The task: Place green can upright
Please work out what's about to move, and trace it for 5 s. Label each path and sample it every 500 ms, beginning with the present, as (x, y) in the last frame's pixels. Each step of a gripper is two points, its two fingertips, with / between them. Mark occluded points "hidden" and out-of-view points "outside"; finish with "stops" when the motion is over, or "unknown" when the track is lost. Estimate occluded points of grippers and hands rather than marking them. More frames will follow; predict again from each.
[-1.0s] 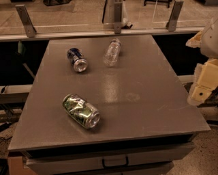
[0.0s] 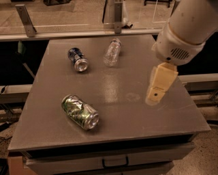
green can: (80, 112) (81, 111) (81, 111) (81, 111) (81, 112) (81, 112) (84, 102) (88, 87) (91, 69) (94, 65) (96, 66)
robot gripper: (151, 103)/(153, 48) (115, 109)/(125, 54) (88, 117)/(106, 64) (68, 124)/(94, 74) (55, 128)/(91, 84) (64, 121)/(85, 95) (68, 106)/(84, 87) (71, 87)/(86, 71) (73, 66)/(85, 51) (78, 59)/(84, 48) (82, 62)/(85, 48)

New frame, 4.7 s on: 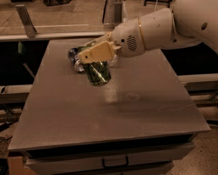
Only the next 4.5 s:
green can: (95, 64) (96, 67) (98, 70) (99, 75) (102, 80) (104, 85) (105, 91) (107, 96) stops
robot gripper: (80, 57)/(83, 46) (84, 64)/(86, 48) (88, 71)/(89, 50) (89, 76)/(91, 54) (94, 81)/(95, 60) (98, 87)/(97, 64) (100, 93)/(98, 69) (107, 104)/(101, 67) (125, 107)/(118, 55) (137, 104)/(133, 47)

